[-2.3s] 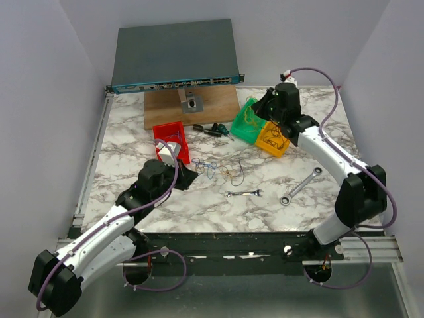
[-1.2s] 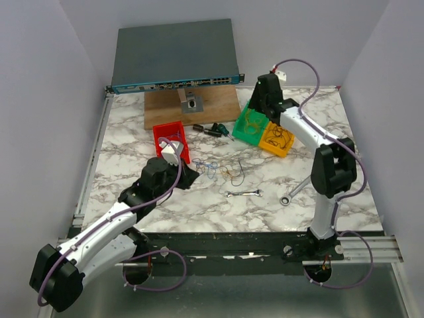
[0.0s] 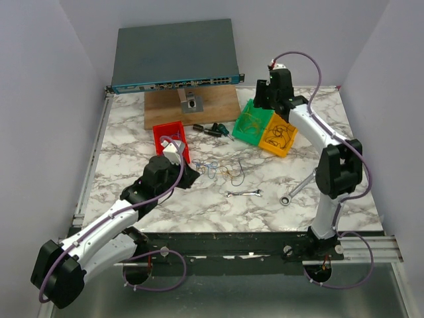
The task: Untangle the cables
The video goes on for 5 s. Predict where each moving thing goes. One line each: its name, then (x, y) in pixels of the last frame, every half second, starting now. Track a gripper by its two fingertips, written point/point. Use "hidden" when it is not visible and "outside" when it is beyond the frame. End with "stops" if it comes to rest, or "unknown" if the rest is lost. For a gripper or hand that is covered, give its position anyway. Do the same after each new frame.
blue cable: (207, 167) (207, 166) (207, 166) (207, 166) (207, 168) (206, 167) (206, 167) (206, 169) (199, 179) (195, 185) (202, 182)
black cable: (230, 172) (230, 172) (230, 172) (230, 172) (230, 172) (230, 172) (230, 173) (229, 173) (228, 174) (228, 173) (240, 168)
yellow cable: (224, 172) (224, 172) (224, 172) (224, 172) (224, 172) (224, 172) (224, 172) (222, 173) (216, 177) (213, 180) (204, 177)
robot's left gripper: (199, 173)/(199, 173) (200, 172)/(200, 172) (200, 172)/(200, 172) (200, 172)/(200, 172) (199, 174)/(199, 174) (198, 172)/(198, 172) (198, 171)/(198, 171) (196, 171)/(196, 171) (190, 165)/(204, 168) (210, 167)/(224, 168) (218, 167)/(218, 167)
robot's right gripper: (254, 102)/(266, 102) (243, 112)/(251, 110) (252, 114)/(253, 114) (255, 118)/(255, 118) (251, 113)/(263, 115) (238, 154)/(254, 153) (232, 167)/(244, 165) (242, 168)/(242, 168) (242, 157)/(242, 157) (243, 161)/(243, 161) (250, 160)/(250, 160)

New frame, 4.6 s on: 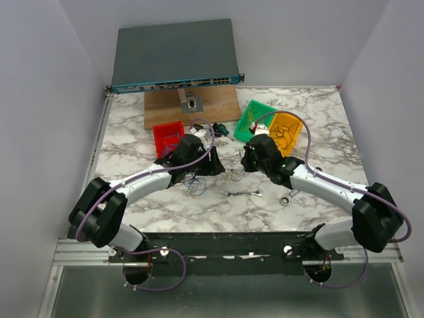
blue cable: (195, 185) (205, 181) (219, 179) (221, 178) (216, 187) (213, 188) stops
black cable: (229, 172) (245, 166) (255, 162) (256, 162) (255, 165) (250, 174) (246, 181) stops
yellow cable: (213, 180) (201, 176) (183, 170) (176, 164) (178, 165) (183, 168) stops
robot's left gripper: (214, 169)/(224, 169) (209, 163)/(209, 163) (156, 158)/(156, 158) (140, 152)/(140, 152) (118, 150)/(118, 150) (167, 152)/(167, 152) stops
robot's right gripper: (243, 161)/(243, 161) (260, 158)/(261, 158) (301, 145)/(301, 146) (314, 142)/(314, 142) (332, 139)/(333, 140) (269, 154)/(269, 154) (239, 161)/(255, 158) (212, 169)/(221, 163) (207, 170)/(212, 164) (206, 173)/(211, 167) (207, 175)/(212, 168)

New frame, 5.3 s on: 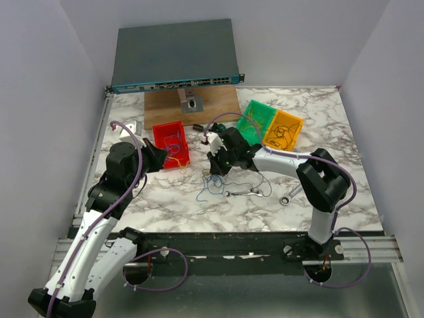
blue cable: (212, 185) (215, 174) (249, 155) (220, 180) (194, 185) (189, 188) stops
black cable: (246, 184) (248, 176) (271, 168) (279, 170) (287, 172) (281, 174) (276, 176) (274, 176) (271, 171) (274, 147) (280, 135)
yellow cable: (185, 168) (180, 165) (174, 153) (145, 162) (125, 165) (164, 172) (183, 178) stops
robot's left gripper: (166, 151)/(166, 151) (159, 151)/(159, 151) (124, 150)/(124, 150) (107, 154)/(107, 154) (92, 161)/(92, 161) (151, 148)/(151, 148) (173, 154)/(173, 154) (174, 157)/(174, 157) stops
robot's right gripper: (210, 172)/(210, 172) (228, 156)/(229, 156) (305, 143)/(305, 143) (313, 151)/(313, 151) (328, 158)/(329, 158) (296, 154)/(298, 155) (276, 167)/(296, 176) (273, 170)/(293, 180) (280, 167)/(280, 168) (276, 131)/(277, 131) (281, 129)/(282, 129)

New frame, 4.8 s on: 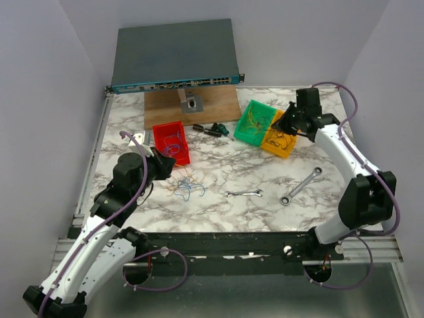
yellow cable: (185, 179) (185, 179) (185, 180) (191, 179) (210, 177) (223, 183) (218, 187) (225, 168) (250, 128) (252, 123) (252, 120)
robot's left gripper: (175, 159)/(175, 159) (176, 160)/(176, 160) (177, 160)/(177, 160) (182, 155)/(182, 155) (204, 152)/(204, 152) (216, 152)/(216, 152) (219, 152)/(219, 152) (197, 150)/(216, 157) (174, 168)/(197, 166) (174, 188)/(195, 183) (177, 191)/(196, 185)
robot's right gripper: (274, 127)/(274, 127) (285, 139)/(285, 139) (276, 130)/(286, 134) (257, 132)/(275, 137) (229, 156)/(241, 151) (227, 165)/(233, 155) (216, 179)/(216, 175) (223, 147)/(223, 146) (237, 102)/(237, 102) (246, 94)/(246, 94) (237, 87)/(238, 87)

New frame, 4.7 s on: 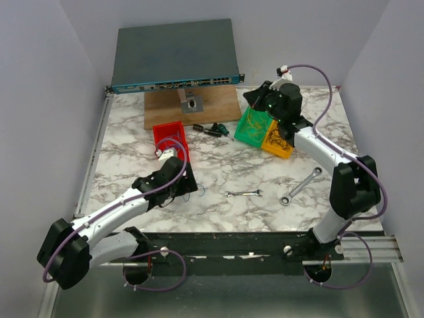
blue cable: (189, 188) (189, 188) (189, 187) (189, 186) (189, 186) (189, 187) (189, 187) (189, 186) (185, 178) (170, 156) (169, 149)
robot's left gripper: (176, 189)/(195, 184) (179, 191)/(196, 186) (186, 189)/(190, 188) (185, 181)/(185, 181) (179, 178)/(190, 176) (172, 188)/(194, 182) (179, 188)/(198, 181) (185, 185)/(195, 181) (188, 174)/(188, 174) (165, 143)/(165, 143) (164, 126)/(164, 126)
robot's right gripper: (244, 95)/(244, 95) (236, 85)/(237, 85) (246, 108)/(246, 108) (254, 117)/(255, 117) (250, 120)/(258, 123) (252, 113)/(271, 121) (251, 121)/(269, 128) (250, 124)/(268, 130) stops

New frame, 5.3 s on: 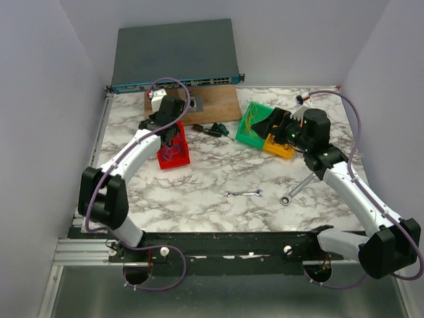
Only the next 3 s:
robot's left gripper: (166, 129)/(166, 129) (160, 143)/(179, 137) (152, 135)/(174, 131) (142, 148)/(165, 148) (124, 147)/(147, 144) (133, 141)/(156, 142) (132, 142)/(155, 142)
robot's right gripper: (253, 126)/(269, 130) (259, 131)/(277, 135) (269, 141)/(289, 144) (285, 140)/(307, 144) (288, 146)/(309, 150) (291, 147)/(312, 152) (288, 146)/(309, 149)

